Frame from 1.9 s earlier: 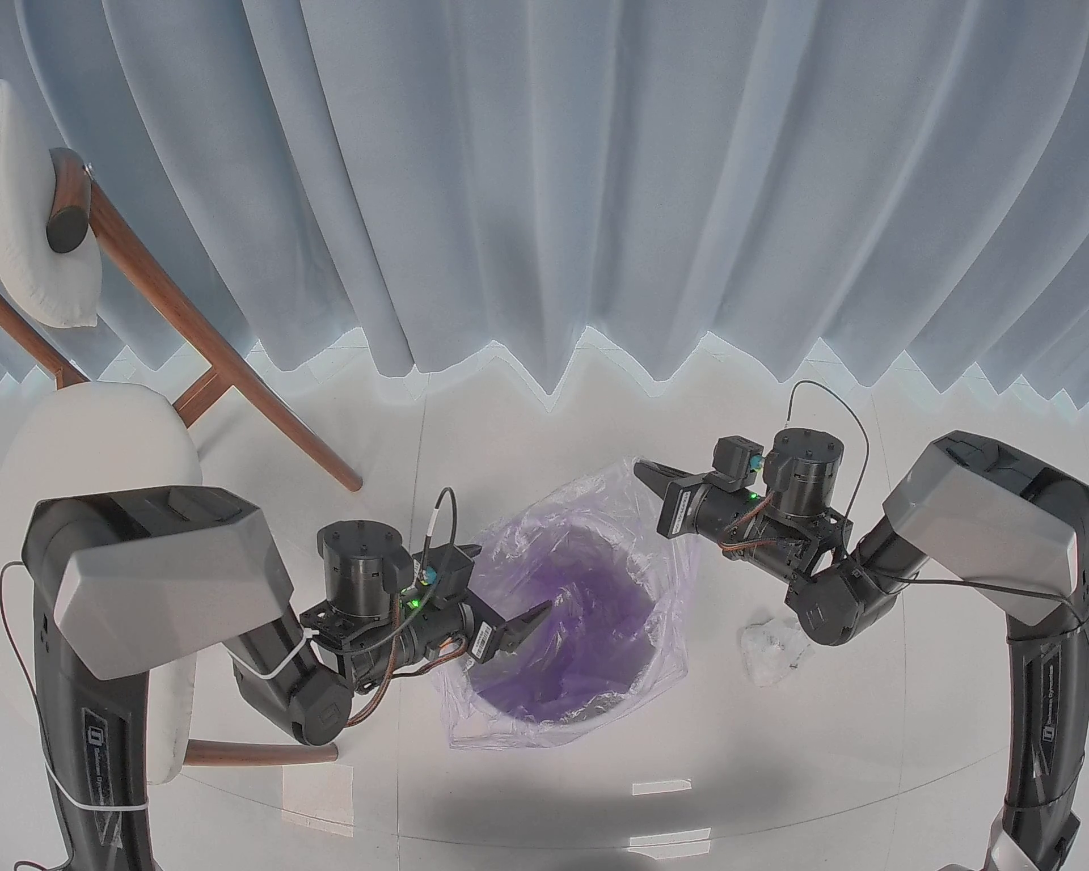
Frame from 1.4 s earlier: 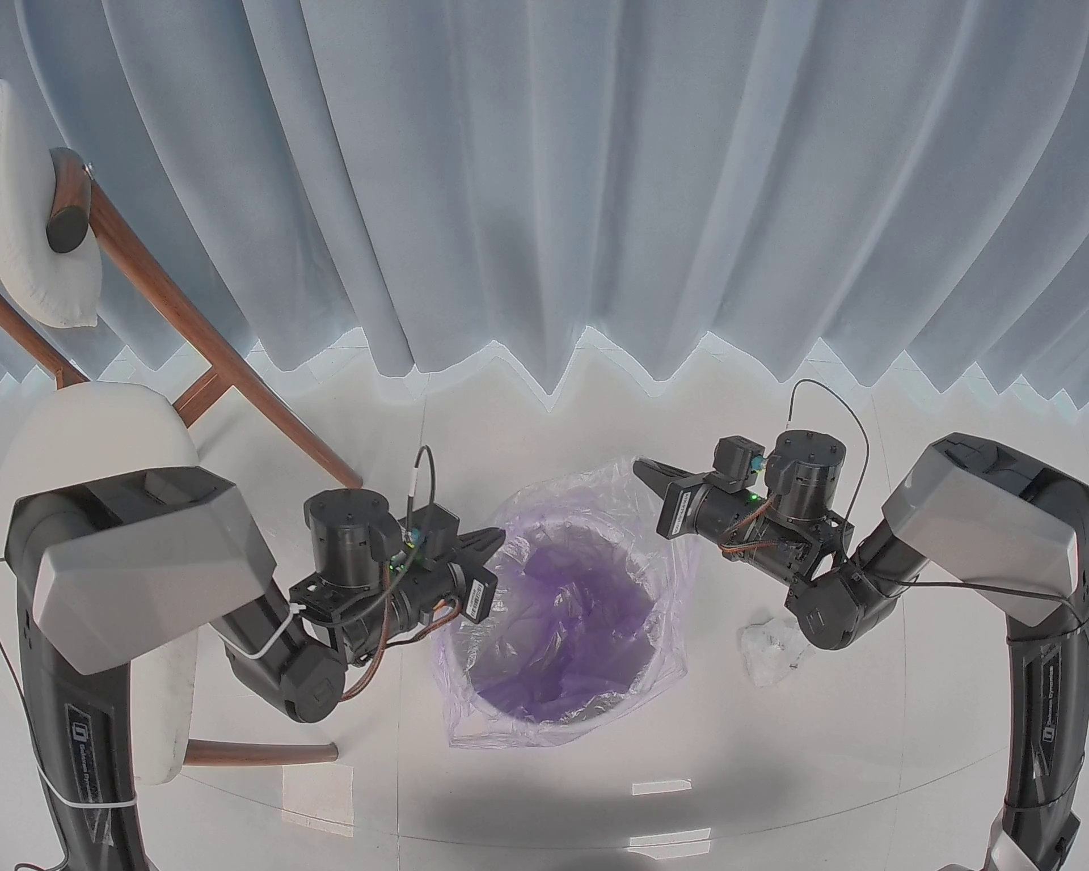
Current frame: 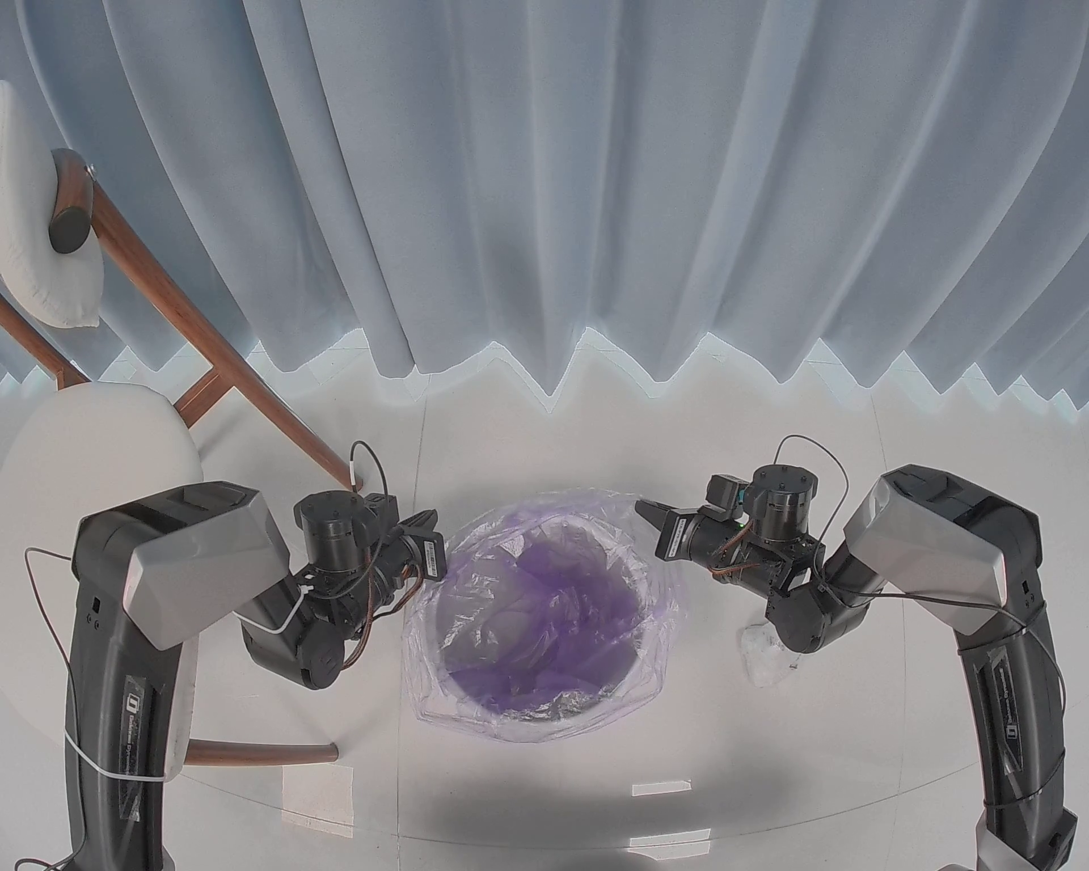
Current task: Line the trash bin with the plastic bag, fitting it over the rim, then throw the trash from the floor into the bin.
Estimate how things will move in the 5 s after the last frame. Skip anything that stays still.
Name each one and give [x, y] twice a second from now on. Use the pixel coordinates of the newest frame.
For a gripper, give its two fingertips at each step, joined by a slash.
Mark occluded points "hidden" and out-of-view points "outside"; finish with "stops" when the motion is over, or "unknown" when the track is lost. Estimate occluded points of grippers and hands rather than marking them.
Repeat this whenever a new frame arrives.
purple plastic bag: [543, 616] [555, 623] [554, 623] [555, 623] [555, 623] [555, 633] stops
robot's left gripper: [428, 520]/[431, 521] [458, 528]/[462, 529] [462, 527]/[538, 569] [476, 532]/[481, 535] [465, 502]/[469, 503] [453, 553]/[456, 552] [449, 562]/[451, 560] [410, 565]/[462, 525] [380, 575]/[434, 533] [375, 587]/[431, 546] [383, 601]/[440, 562]
robot's right gripper: [641, 509]/[644, 508] [641, 504]/[644, 504] [636, 500]/[639, 500] [632, 494]/[635, 494] [632, 497]/[636, 497] [643, 510]/[645, 512] [646, 538]/[649, 540] [630, 524]/[671, 552] [653, 531]/[695, 559] [704, 571]/[752, 590] [692, 592]/[744, 609]

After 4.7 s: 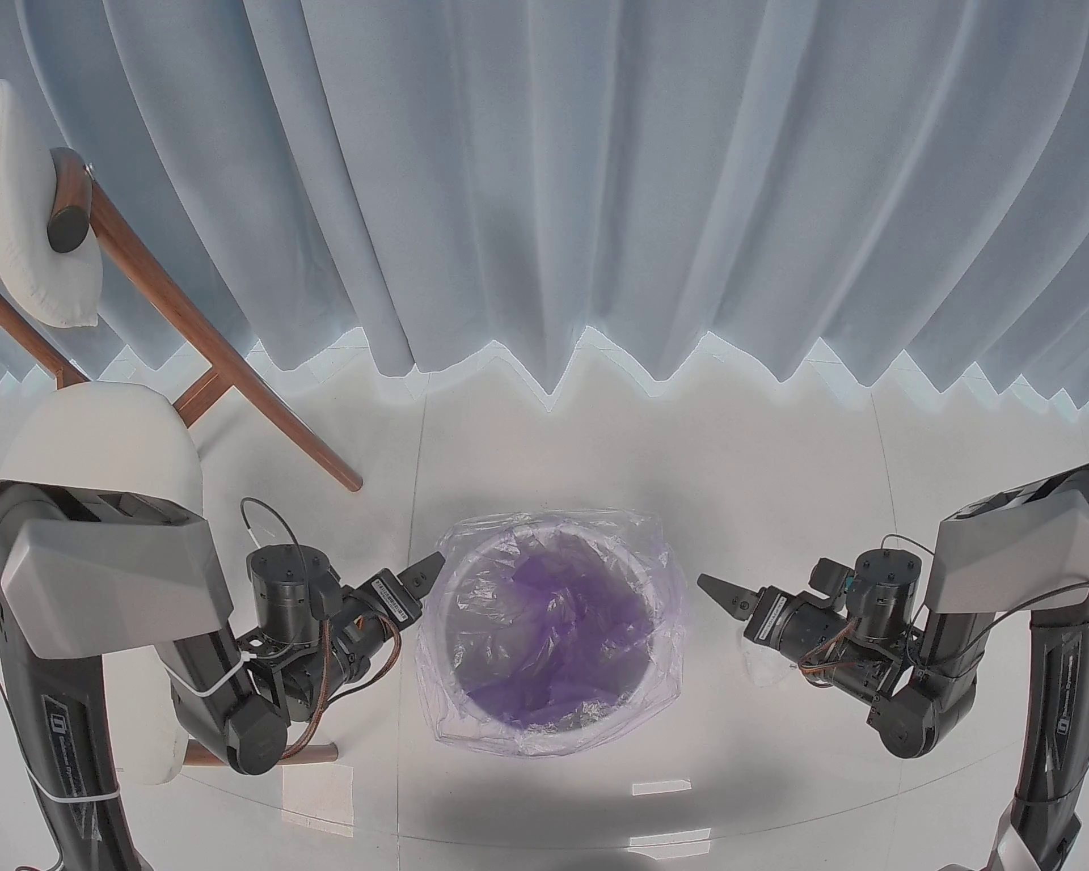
purple plastic bag: [551, 631] [553, 632] [553, 634] [550, 637] [551, 637] [551, 638] [551, 633] [549, 602] [548, 559] stops
round white trash bin: [551, 629] [553, 631] [551, 631] [547, 632] [548, 633] [549, 634] [550, 629] [549, 598] [548, 553] stops
crumpled white trash: [774, 648] [774, 648] [774, 648] [774, 648] [774, 648] [774, 648] [774, 644] [772, 621] [768, 586] stops
robot's left gripper: [380, 599]/[438, 559] [381, 604]/[437, 566] [381, 614]/[442, 587] [367, 626]/[427, 602] [377, 610]/[442, 590] [341, 629]/[412, 609] [342, 616]/[422, 604] [311, 616]/[386, 605] [301, 616]/[376, 603] [293, 617]/[368, 604] [276, 613]/[348, 596]
robot's right gripper: [704, 585]/[753, 603] [689, 593]/[741, 610] [698, 598]/[751, 615] [708, 601]/[761, 619] [721, 607]/[776, 625] [730, 621]/[785, 638] [725, 630]/[781, 645] [690, 620]/[747, 634] [660, 609]/[716, 624] [650, 590]/[707, 606] [653, 597]/[713, 611]

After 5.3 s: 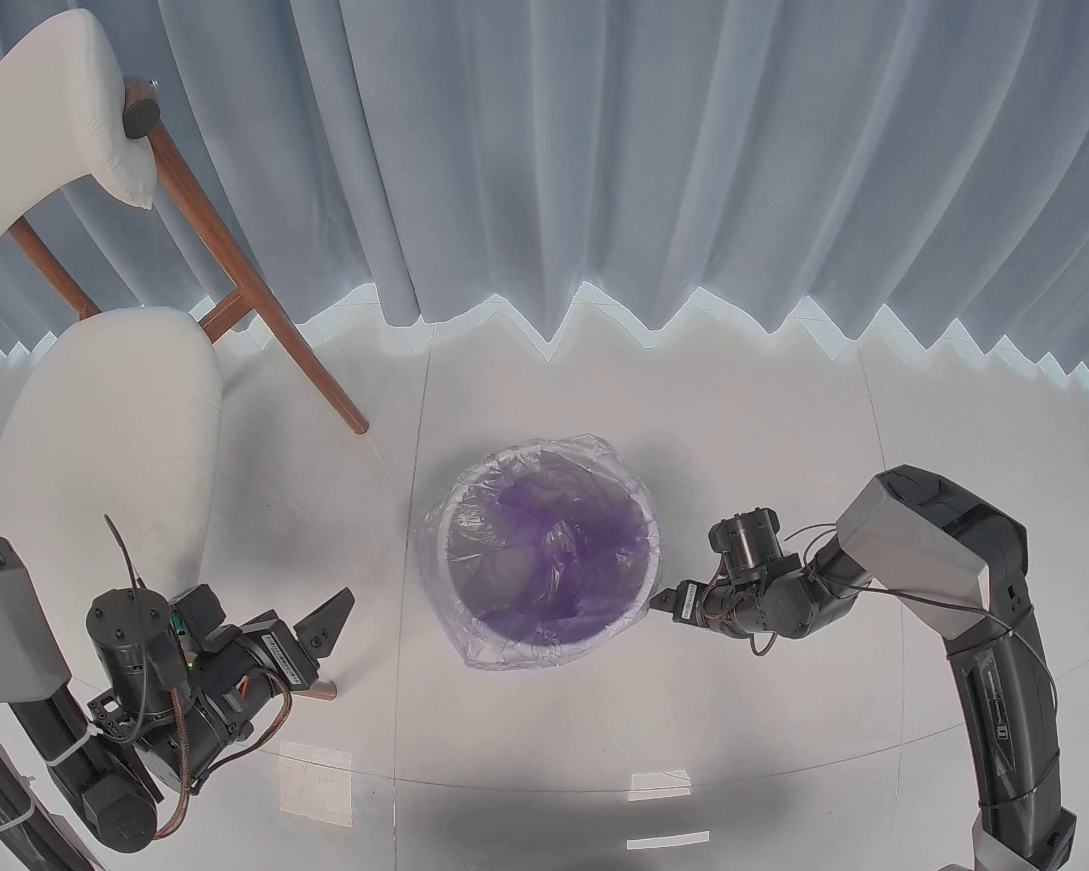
robot's left gripper: [275, 615]/[347, 598] [281, 624]/[355, 609] [307, 643]/[381, 630] [393, 695]/[467, 686] [403, 674]/[473, 661] [408, 667]/[479, 661] [411, 659]/[482, 660] [416, 639]/[487, 642] [359, 652]/[441, 660] [238, 577]/[322, 580] [141, 566]/[210, 562]
robot's right gripper: [656, 605]/[716, 619] [668, 597]/[729, 618] [723, 619]/[787, 642] [739, 606]/[797, 633] [734, 601]/[792, 628] [739, 595]/[797, 624] [741, 590]/[799, 619] [743, 597]/[801, 625] [753, 613]/[811, 638] [783, 623]/[840, 640] [840, 589]/[893, 611]

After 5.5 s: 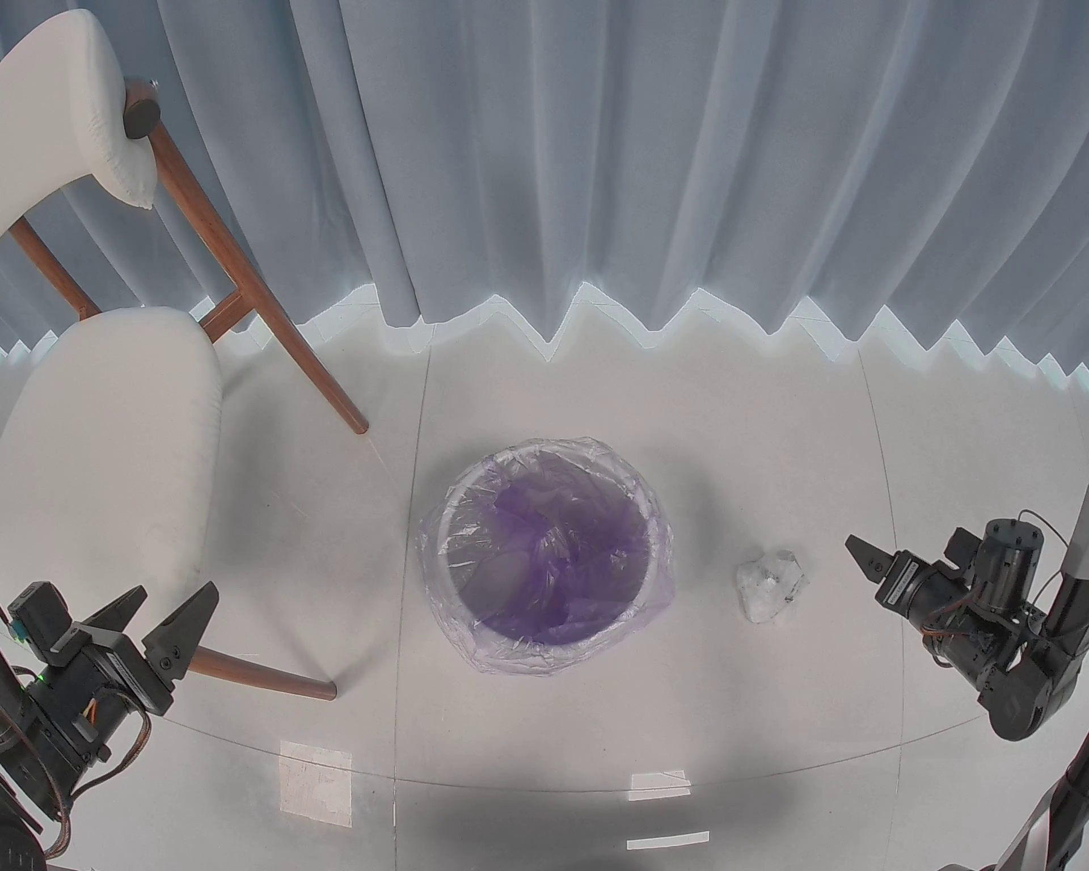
purple plastic bag: [548, 555] [546, 514] [546, 497] [547, 503] [550, 517] [553, 529] stops
round white trash bin: [548, 550] [548, 507] [546, 487] [547, 493] [551, 509] [555, 522] stops
crumpled white trash: [769, 582] [767, 553] [764, 540] [765, 545] [770, 559] [775, 570] [783, 571] [835, 574] [813, 552] [771, 524] [675, 503]
robot's left gripper: [143, 590]/[211, 591] [154, 581]/[222, 576] [161, 556]/[230, 546] [162, 539]/[236, 527] [162, 544]/[237, 533] [160, 554]/[233, 543] [133, 564]/[203, 552] [106, 553]/[172, 537] [92, 558]/[155, 541] [84, 563]/[147, 548] [63, 582]/[125, 568]
robot's right gripper: [852, 546]/[904, 572] [808, 502]/[863, 520] [777, 494]/[830, 500] [768, 528]/[818, 533] [761, 547]/[811, 551] [762, 559]/[809, 562] [787, 565]/[793, 566] [847, 572]/[853, 573] [896, 583]/[902, 582] [827, 569]/[834, 566] [680, 498]/[688, 495]

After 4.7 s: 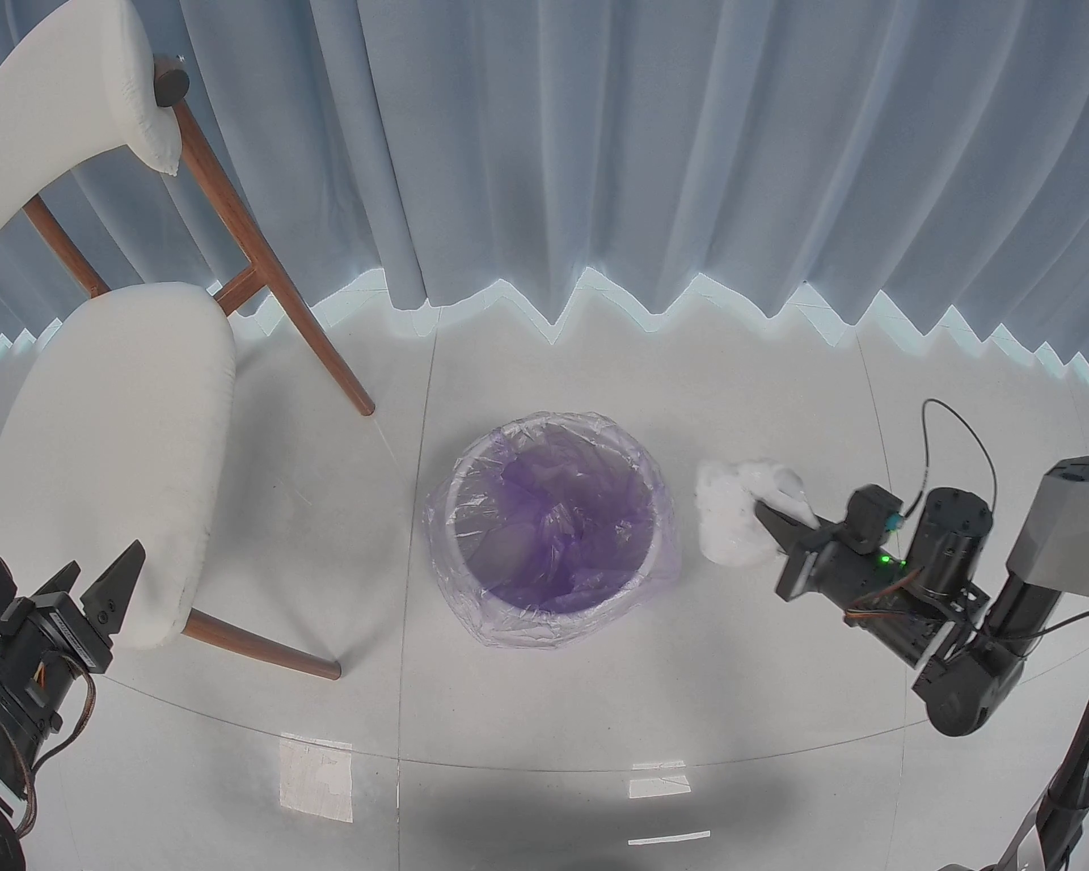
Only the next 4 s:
crumpled white trash: [754, 512] [623, 497] [582, 507] [564, 528] [546, 550] stops
robot's left gripper: [76, 565]/[138, 550] [58, 587]/[119, 572] [54, 597]/[114, 582] [54, 608]/[115, 594] [43, 634]/[101, 625] [45, 700]/[113, 730] [25, 718]/[94, 734] [21, 725]/[88, 740] [55, 732]/[132, 776]
robot's right gripper: [760, 512]/[768, 509] [634, 494]/[642, 492] [592, 506]/[604, 501] [579, 477]/[656, 459] [757, 440]/[829, 429] [1015, 468]/[1062, 460] [1024, 675]/[1080, 639] [1019, 733]/[1078, 692] [1027, 728]/[1083, 691]

